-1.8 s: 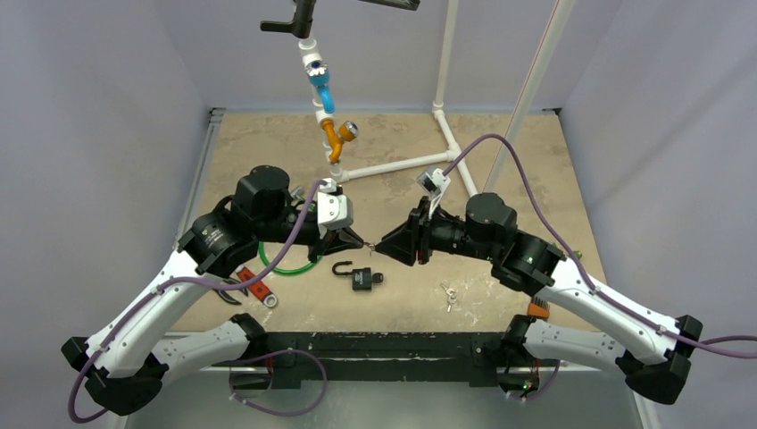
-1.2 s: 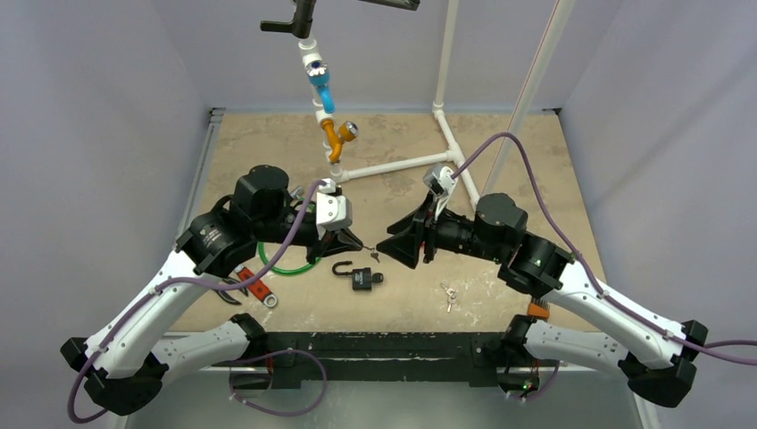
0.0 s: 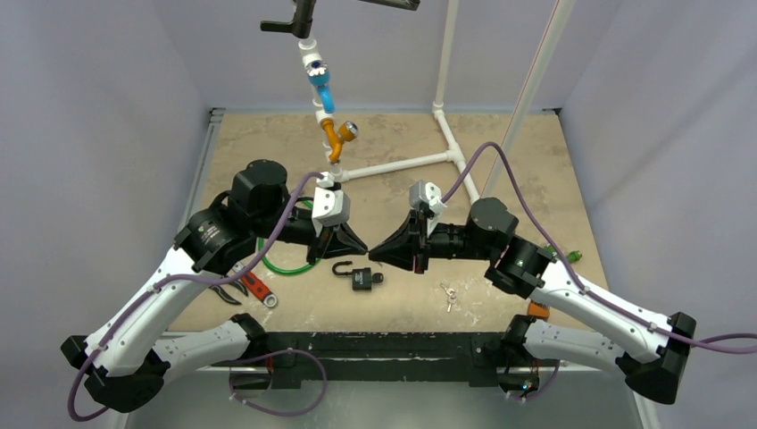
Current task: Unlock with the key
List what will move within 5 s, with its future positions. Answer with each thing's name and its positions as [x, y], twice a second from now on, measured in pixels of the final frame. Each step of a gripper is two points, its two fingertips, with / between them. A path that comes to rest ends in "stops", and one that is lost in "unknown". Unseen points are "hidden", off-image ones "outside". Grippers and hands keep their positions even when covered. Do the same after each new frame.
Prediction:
small silver keys on a ring: [373, 256] [374, 261] [378, 263] [410, 262] [447, 262] [456, 258] [465, 254] [470, 248] [449, 239] [408, 239] [390, 244]
red padlock with cable loop: hidden hidden [414, 244] [414, 244] [414, 244] [414, 244] [414, 244] [401, 248] [356, 253] [310, 270] [306, 266]
robot's left gripper: [367, 249]/[366, 250] [367, 248]/[367, 251] [367, 237]/[367, 260] [372, 209]/[383, 244] [399, 212]/[412, 239] [424, 226]/[432, 252] [425, 232]/[429, 255] [428, 238]/[430, 248] [352, 212]/[353, 225] [316, 278]/[311, 291] [316, 278]/[314, 291]
robot's right gripper: [369, 254]/[370, 252] [372, 254]/[372, 252] [375, 261]/[375, 259] [405, 253]/[406, 251] [451, 263]/[453, 263] [462, 255]/[463, 255] [468, 247]/[469, 246] [470, 243]/[471, 242] [441, 227]/[443, 226] [400, 230]/[401, 229] [381, 236]/[381, 234]

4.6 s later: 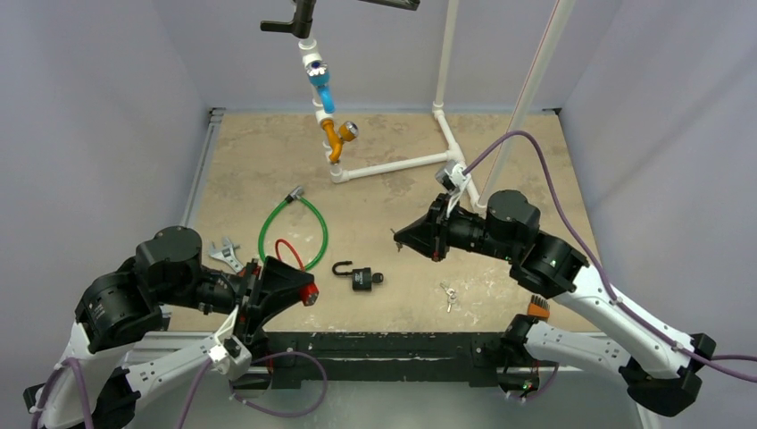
small silver keys on a ring: [396, 239] [387, 246] [387, 254] [404, 263] [417, 261] [422, 260] [425, 260] [429, 262] [435, 262] [441, 260] [444, 260]
red padlock with cable loop: [298, 275] [308, 263] [322, 258] [336, 273] [343, 284] hidden hidden [355, 293] stops
robot's left gripper: [315, 281]/[310, 293] [317, 276]/[315, 289] [341, 254]/[337, 265] [358, 279]/[351, 290] [370, 292]/[365, 303] [373, 279]/[367, 296] [379, 284]/[365, 309] [382, 294]/[364, 313] [389, 289]/[372, 306] [383, 296]/[370, 308] [383, 300]/[373, 310]
robot's right gripper: [395, 234]/[396, 233] [380, 239]/[381, 237] [381, 246]/[382, 244] [406, 260]/[407, 258] [415, 256]/[416, 255] [422, 255]/[423, 254] [425, 256]/[426, 254] [429, 257]/[430, 255] [434, 258]/[435, 256] [440, 254]/[441, 253] [444, 255]/[445, 254]

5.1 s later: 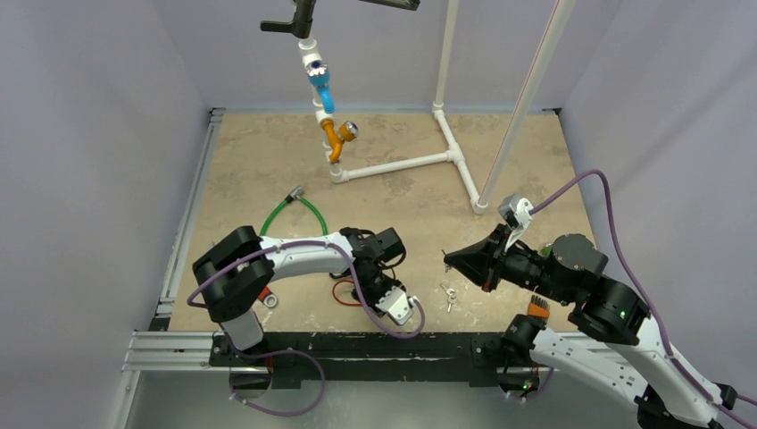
small silver keys on a ring: [445, 261] [444, 261] [444, 260] [445, 260] [445, 260] [443, 261] [442, 261] [441, 261] [439, 259] [440, 257] [424, 251]
red padlock with cable loop: [358, 295] [360, 279] [362, 268] hidden hidden hidden hidden [350, 261] [350, 261] [352, 261] [353, 275]
black padlock with open shackle: hidden hidden [361, 260] hidden hidden hidden hidden [360, 241] stops
robot's left gripper: [383, 300]/[373, 310] [381, 279]/[373, 289] [386, 269]/[379, 277] [383, 271]/[378, 283] [373, 263]/[369, 275] [366, 246]/[364, 257] [362, 238]/[358, 272] [349, 253]/[344, 282] [351, 261]/[348, 282] [353, 267]/[353, 269] [354, 286]/[354, 288]

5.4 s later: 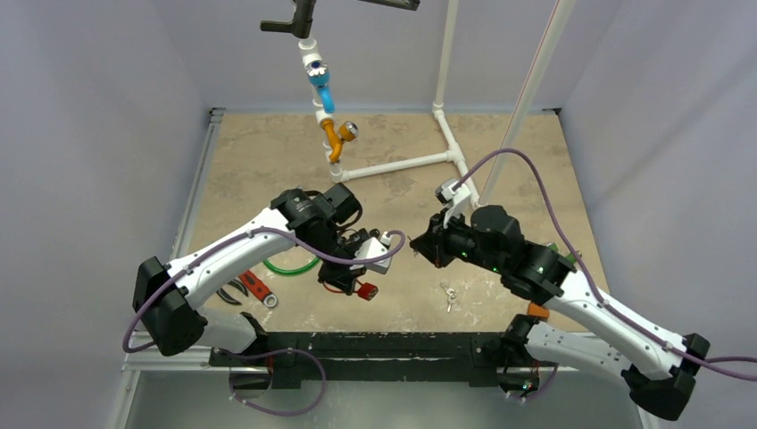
small silver keys on a ring: [412, 247] [389, 246] [382, 260] [388, 268] [404, 270] [417, 271] [420, 267] [433, 261] [439, 260] [438, 258] [426, 254]
red padlock with cable loop: [354, 287] [362, 279] [367, 271] [366, 266] [352, 296] [341, 319] [341, 319] hidden hidden hidden hidden
robot's left gripper: [352, 293]/[352, 294] [363, 282]/[363, 283] [367, 278]/[367, 279] [370, 266]/[370, 268] [367, 282]/[367, 284] [359, 287]/[359, 290] [342, 294]/[319, 321] [367, 316]/[331, 334] [363, 328]/[333, 338] [360, 324]/[350, 329] [369, 237]/[365, 249]
robot's right gripper: [411, 242]/[413, 241] [384, 239]/[385, 238] [373, 253]/[374, 252] [379, 263]/[380, 261] [405, 270]/[406, 268] [417, 266]/[418, 265] [419, 263]/[420, 262] [432, 256]/[433, 255] [437, 254]/[439, 253] [438, 255]/[439, 254] [437, 244]/[438, 243]

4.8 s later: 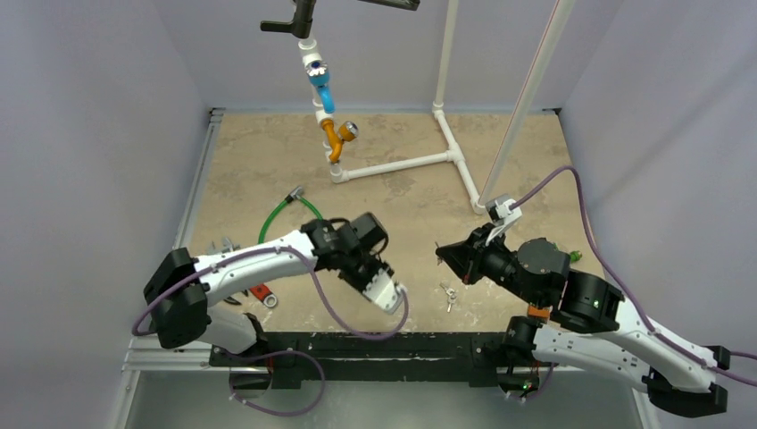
small silver keys on a ring: [438, 254] [408, 256] [387, 253] [378, 244] [376, 240] [382, 242] [385, 245] stops
red padlock with cable loop: hidden hidden [338, 202] [336, 197] [333, 199] [329, 208] [329, 220] [329, 232] [325, 236] [325, 239] [333, 262]
robot's left gripper: [373, 275]/[365, 284] [365, 219]/[362, 233] [349, 202]/[346, 214] [350, 202]/[346, 214] [353, 203]/[349, 215] [346, 214]/[342, 227] [342, 241]/[336, 255] [340, 249]/[334, 261] [336, 253]/[329, 264] [336, 254]/[329, 264] [347, 268]/[339, 281]
robot's right gripper: [436, 248]/[438, 248] [418, 250]/[419, 248] [379, 252]/[380, 250] [371, 238]/[371, 236] [373, 233]/[373, 231] [376, 233]/[377, 231] [388, 241]/[388, 239] stops

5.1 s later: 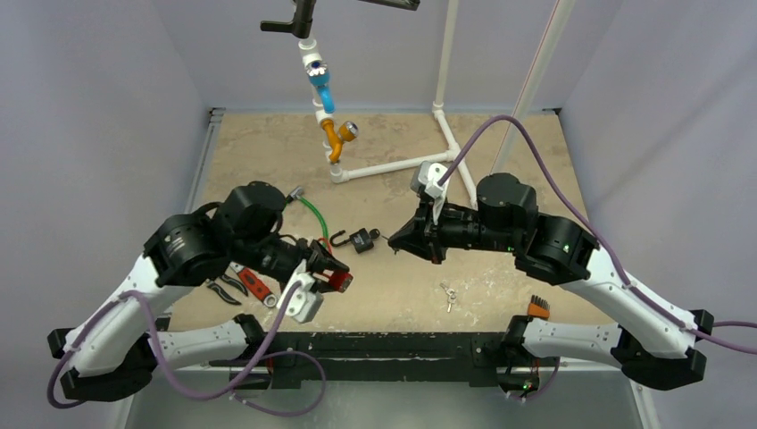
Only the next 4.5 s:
red padlock with cable loop: [335, 267] [342, 271] [343, 290] [343, 303] stops
robot's left gripper: [347, 272]/[339, 286] [359, 264]/[354, 274] [365, 287]/[361, 294] [370, 300]/[367, 306] stops
robot's right gripper: [389, 240]/[390, 238] [400, 259]/[401, 256] [384, 283]/[384, 281] [394, 289]/[394, 286] [393, 297]/[392, 294] [388, 304]/[388, 302] [386, 301]/[386, 298] stops

